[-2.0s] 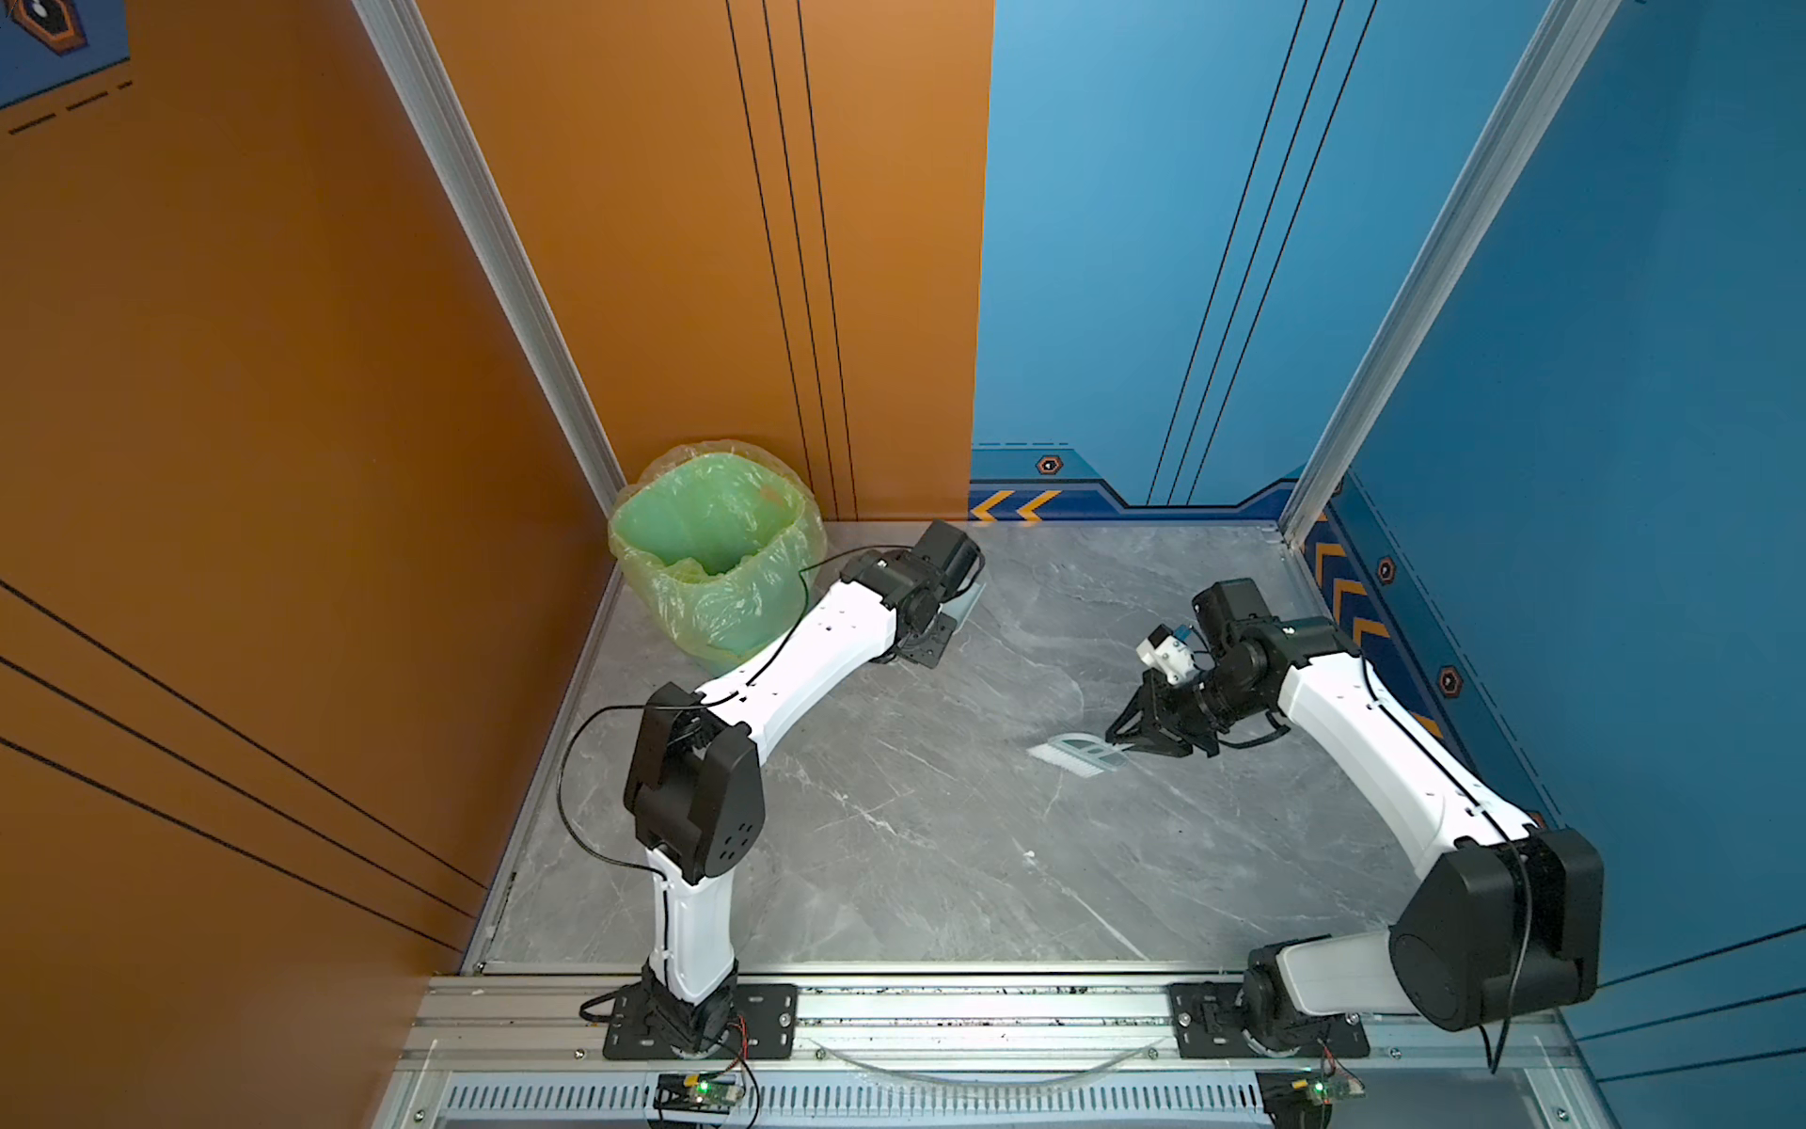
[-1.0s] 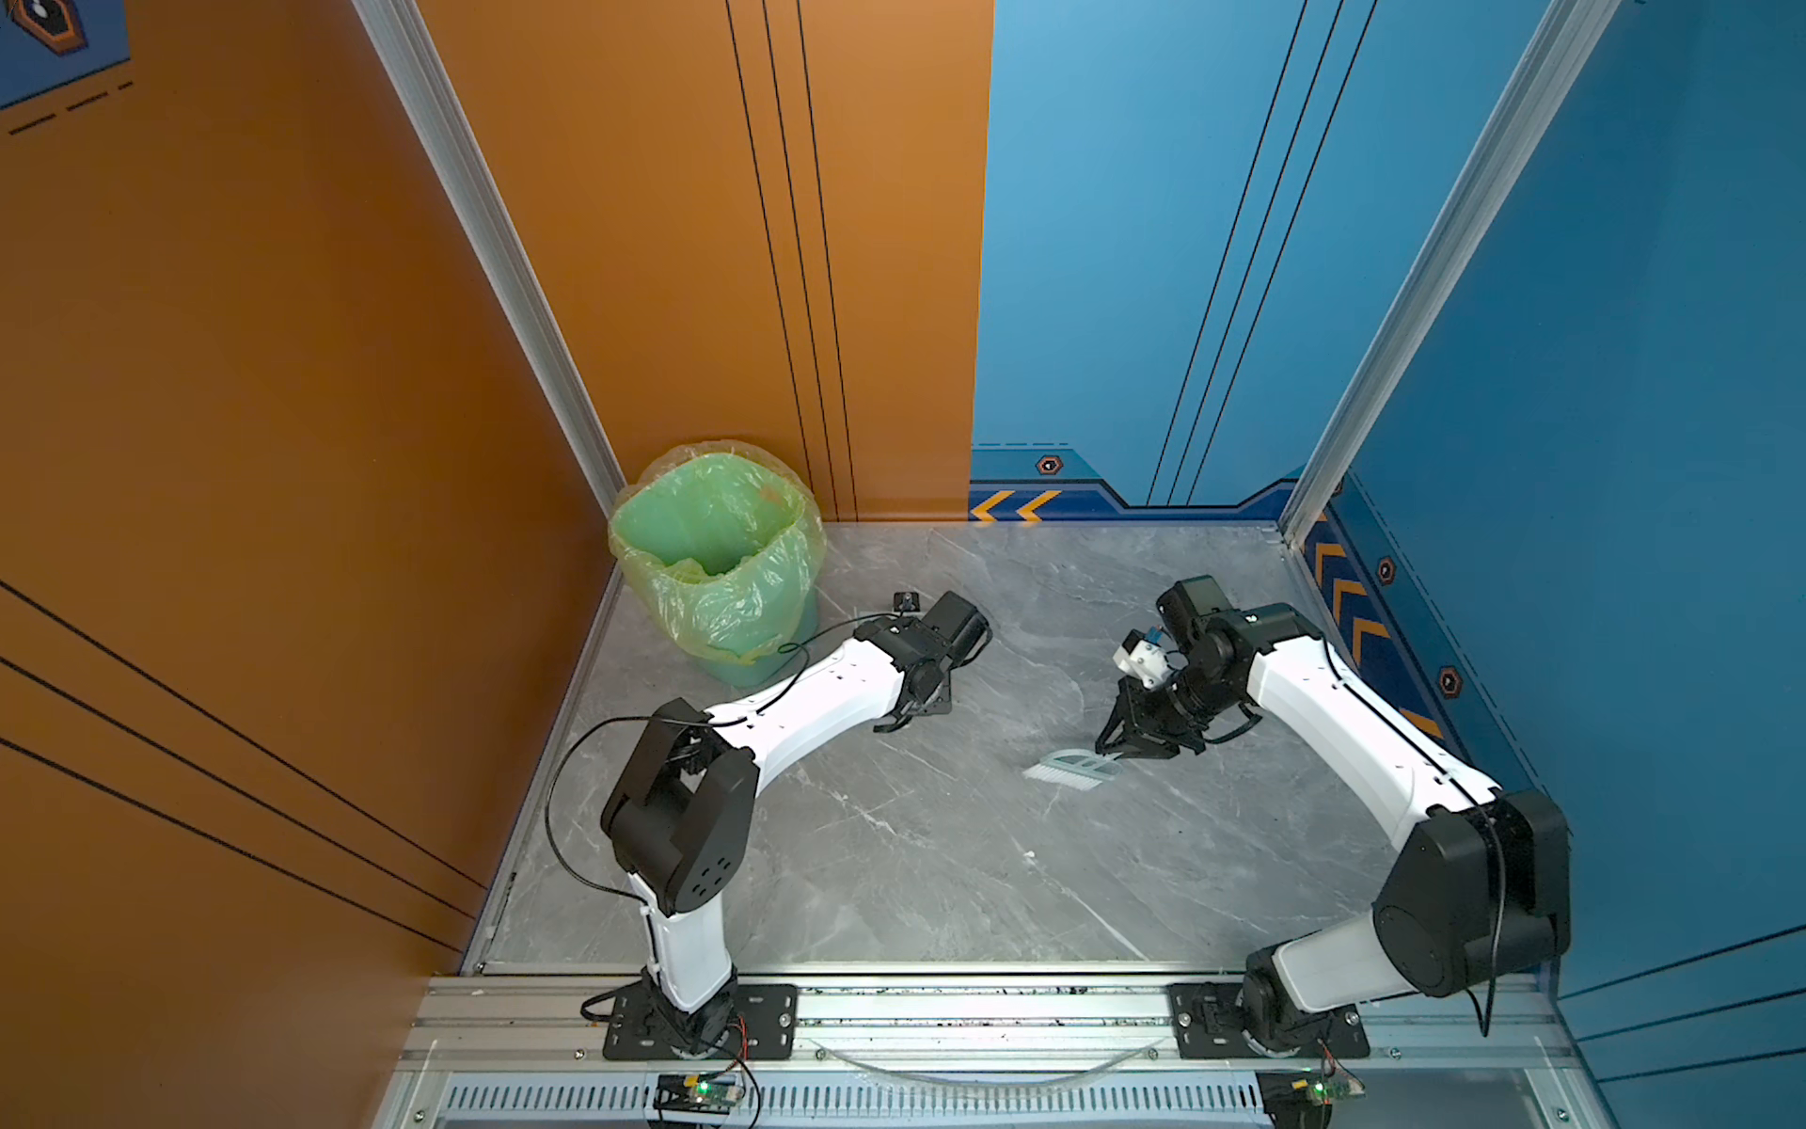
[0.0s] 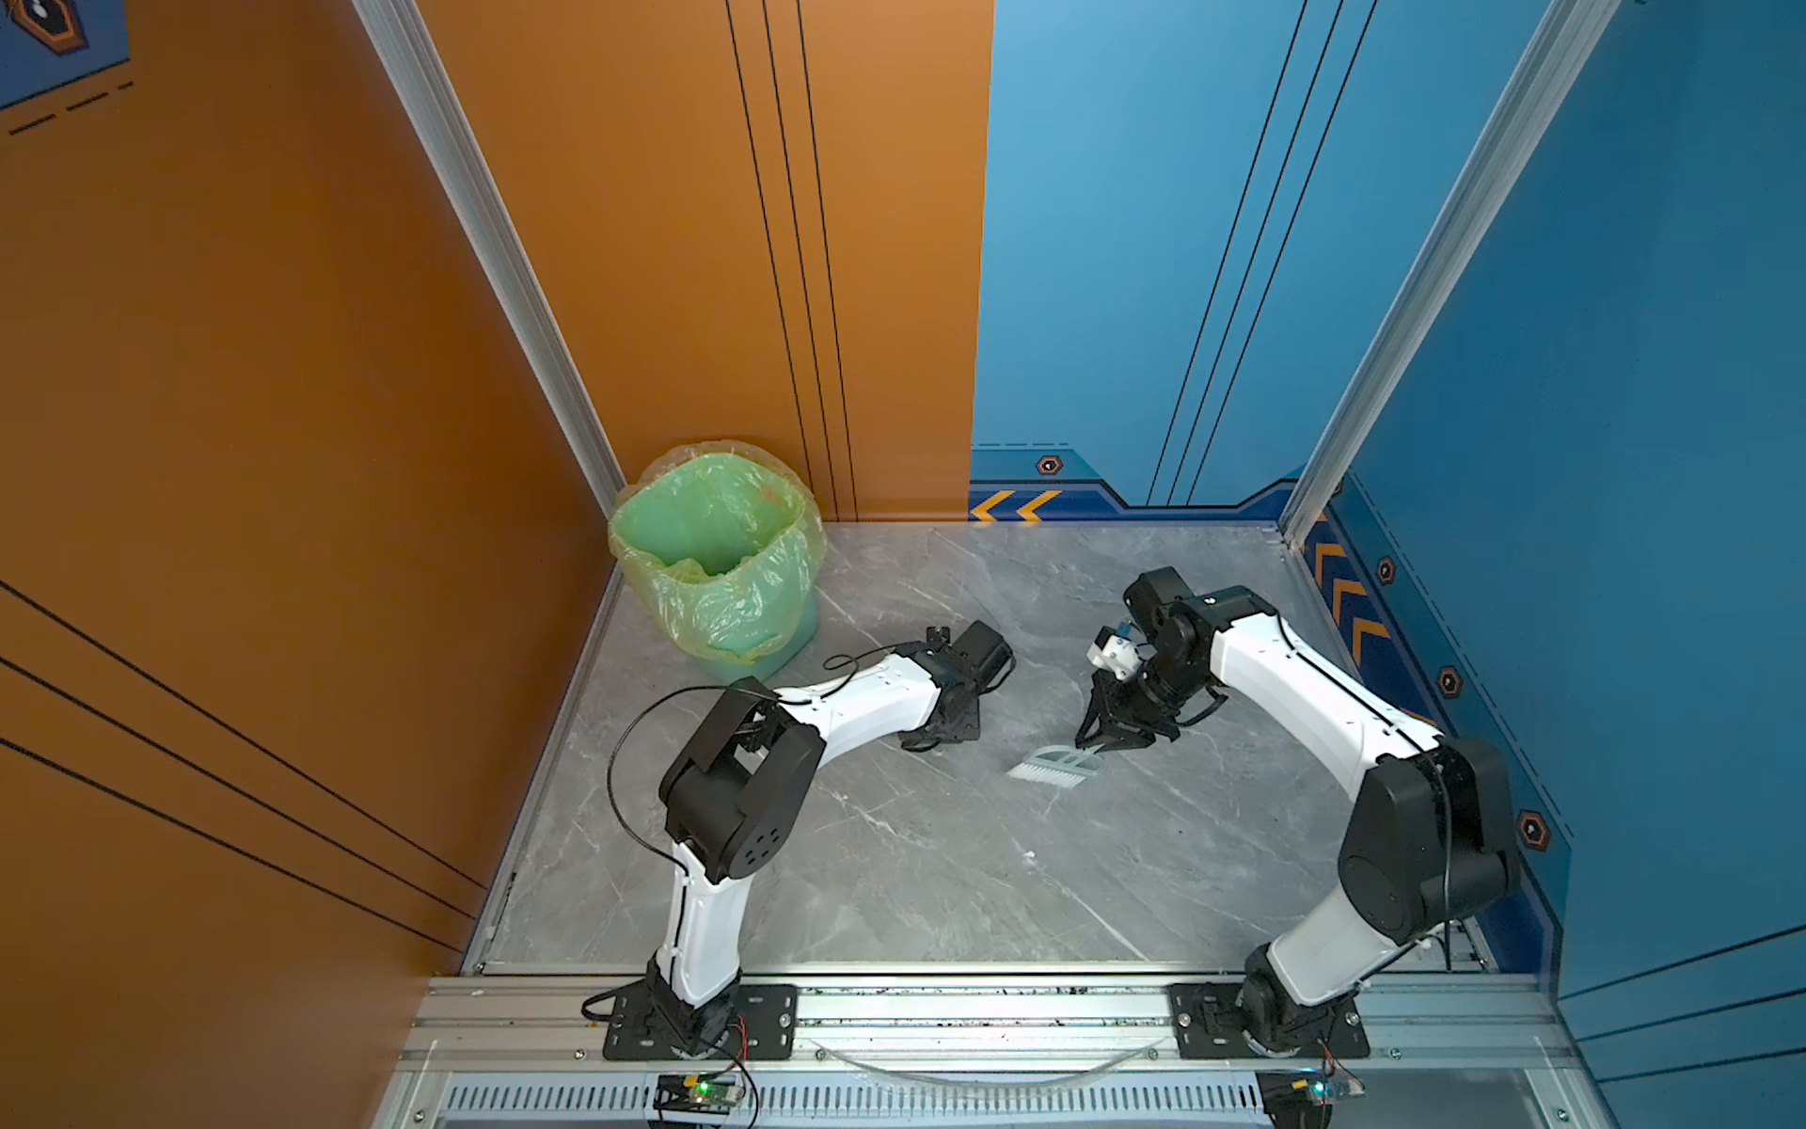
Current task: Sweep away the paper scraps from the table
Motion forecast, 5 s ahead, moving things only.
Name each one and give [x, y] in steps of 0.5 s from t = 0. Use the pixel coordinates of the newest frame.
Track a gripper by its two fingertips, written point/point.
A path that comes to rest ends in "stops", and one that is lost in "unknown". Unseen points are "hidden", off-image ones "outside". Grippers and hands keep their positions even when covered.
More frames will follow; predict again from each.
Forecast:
white-bristled hand brush: [1064, 762] [1060, 741] [1036, 708] [1003, 670] [981, 654] [973, 664] [965, 675] [965, 689] [990, 720] [1013, 712] [1024, 708]
robot's left gripper: [932, 726]/[945, 726] [929, 727]/[955, 727] [922, 697]/[960, 695] [887, 728]/[932, 727] [871, 743]/[917, 741] [858, 754]/[906, 752] [855, 753]/[904, 751] [852, 753]/[904, 749] [849, 754]/[903, 750] [843, 755]/[903, 751] [807, 742]/[882, 740]
robot's right gripper: [1080, 745]/[1090, 748] [1075, 732]/[1086, 735] [1066, 682]/[1077, 685] [1029, 648]/[1039, 652] [981, 644]/[990, 646] [969, 653]/[978, 655] [969, 663]/[978, 664] [962, 671]/[974, 671] [956, 681]/[980, 680] [965, 681]/[991, 679] [1028, 670]/[1056, 669]

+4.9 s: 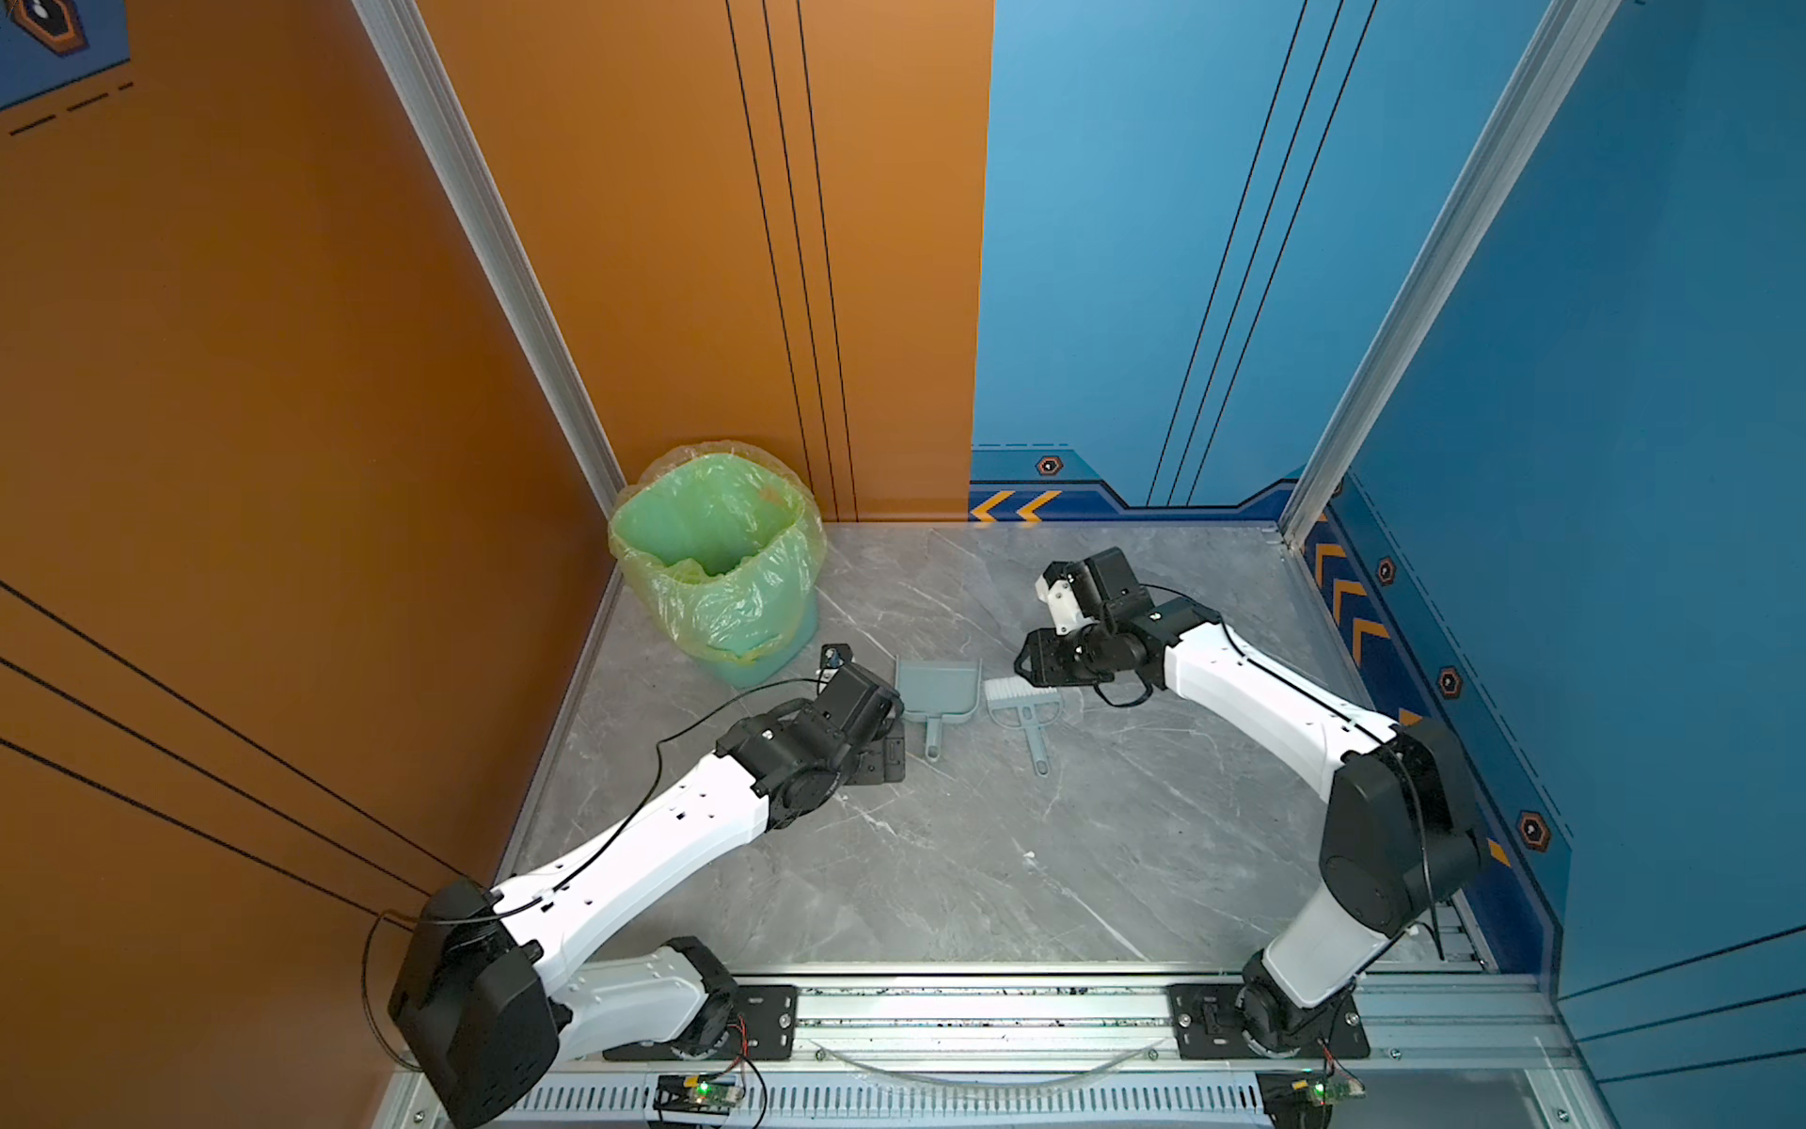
robot's left gripper: [816, 745]/[890, 742] [770, 740]/[848, 742] [710, 744]/[789, 745] [669, 744]/[750, 735] [672, 744]/[750, 736] [667, 736]/[744, 726] [681, 735]/[754, 728] [697, 717]/[767, 712] [703, 702]/[772, 698] [707, 685]/[774, 681] [705, 682]/[772, 677]
robot's right gripper: [1016, 668]/[1043, 667] [1080, 676]/[1110, 671] [1132, 676]/[1163, 674] [1156, 680]/[1189, 679] [1164, 678]/[1198, 676] [1179, 671]/[1213, 672] [1183, 679]/[1218, 681] [1183, 674]/[1223, 677] [1182, 674]/[1225, 677] stops

